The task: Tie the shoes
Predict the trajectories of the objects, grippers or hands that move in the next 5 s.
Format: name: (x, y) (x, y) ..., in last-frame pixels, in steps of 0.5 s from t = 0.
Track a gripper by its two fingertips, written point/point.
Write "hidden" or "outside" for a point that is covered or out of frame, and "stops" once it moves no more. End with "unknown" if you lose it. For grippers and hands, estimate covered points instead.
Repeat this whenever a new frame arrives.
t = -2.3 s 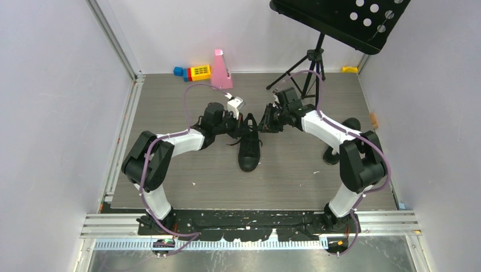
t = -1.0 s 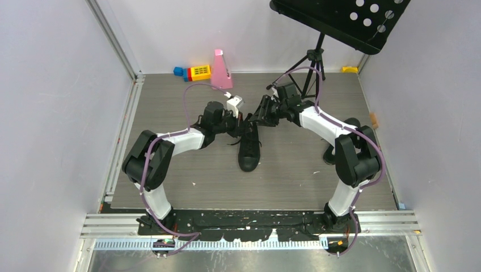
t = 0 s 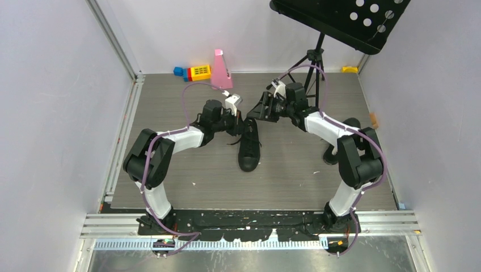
robot's left gripper: (249, 129)/(249, 129) (249, 129)/(249, 129) (249, 129)/(249, 129) (249, 129)/(249, 129) (249, 129)/(249, 129) (248, 129)/(249, 129) (246, 128)/(248, 129) (239, 125)/(244, 127) (246, 134)/(250, 135) (249, 134)/(252, 134) (250, 132)/(250, 132)
robot's right gripper: (248, 115)/(256, 117) (246, 120)/(252, 121) (246, 122)/(251, 124) (247, 123)/(250, 124) (246, 123)/(251, 125) (246, 123)/(247, 123) stops

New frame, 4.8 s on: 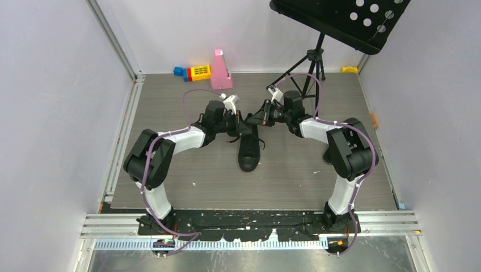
robot's left gripper: (251, 131)/(252, 131) (248, 133)/(248, 133) (251, 127)/(251, 127) (259, 125)/(259, 125) stops
robot's right gripper: (248, 121)/(248, 121) (248, 122)/(248, 122) (249, 120)/(249, 120) (251, 118)/(252, 118) (250, 121)/(250, 121) (250, 122)/(250, 122) (248, 123)/(252, 124) (247, 119)/(255, 120) (247, 118)/(259, 119) (264, 115)/(271, 118) (261, 121)/(265, 125)

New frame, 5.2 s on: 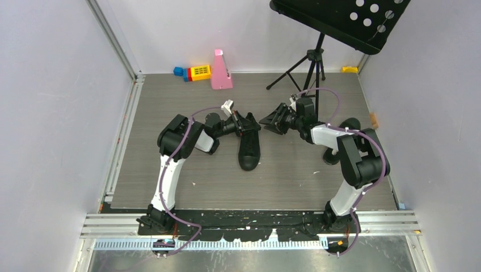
robot's left gripper: (261, 126)/(261, 126) (261, 126)/(261, 126) (260, 126)/(260, 126) (259, 127)/(259, 126) (254, 128)/(255, 127) (248, 129)/(248, 128) (248, 119)/(254, 117) (252, 125)/(262, 127) (253, 120)/(262, 122) (254, 120)/(260, 122) (256, 121)/(256, 121)

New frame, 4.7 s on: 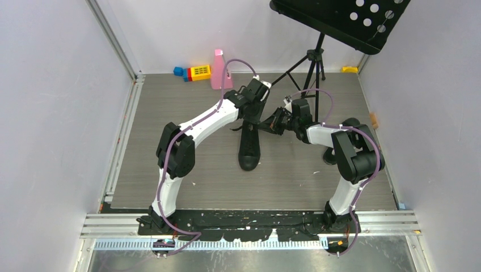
robot's left gripper: (256, 120)/(257, 121) (255, 125)/(255, 125) (245, 132)/(245, 132) stops
robot's right gripper: (258, 127)/(258, 127) (259, 126)/(259, 126) (257, 133)/(257, 133) (262, 136)/(262, 136) (264, 142)/(264, 142) (262, 139)/(267, 140) (259, 131)/(267, 132) (251, 142)/(265, 143) (252, 135)/(260, 139) (250, 135)/(257, 138) (252, 136)/(253, 137)

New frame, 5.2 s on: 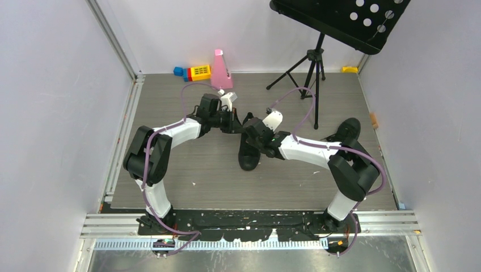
robot's left gripper: (245, 131)/(245, 131) (245, 130)/(245, 130) (245, 131)/(245, 131) (244, 132)/(245, 132) (245, 132)/(245, 132) (245, 132)/(245, 132) (245, 132)/(245, 132) (245, 132)/(245, 132) (244, 132)/(245, 132) (243, 136)/(243, 136) (239, 140)/(239, 140)
robot's right gripper: (252, 136)/(252, 136) (253, 142)/(253, 142) (248, 145)/(254, 147) (264, 131)/(269, 133) (258, 139)/(264, 138) (257, 141)/(263, 139) (253, 140)/(259, 137) (254, 138)/(254, 138) (259, 137)/(259, 137) (264, 136)/(264, 136) (269, 142)/(269, 142)

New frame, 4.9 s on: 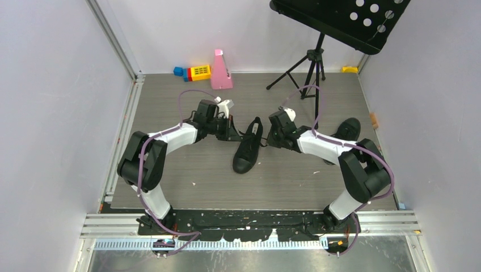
robot's left gripper: (240, 139)/(240, 139) (235, 140)/(236, 140) (233, 141)/(233, 141) (231, 141)/(231, 141) (230, 140)/(231, 140) (229, 139)/(229, 139) (229, 139)/(229, 139) (216, 132)/(234, 137) (196, 129)/(216, 127) (165, 130)/(187, 126) (156, 139)/(177, 135)
robot's right gripper: (269, 141)/(269, 141) (268, 143)/(268, 143) (273, 147)/(273, 147) (274, 145)/(274, 145) (274, 145)/(274, 145) (275, 143)/(275, 143) (275, 143)/(275, 143) (270, 131)/(283, 134) (282, 117)/(301, 123) (304, 117)/(323, 125) (320, 125)/(339, 133)

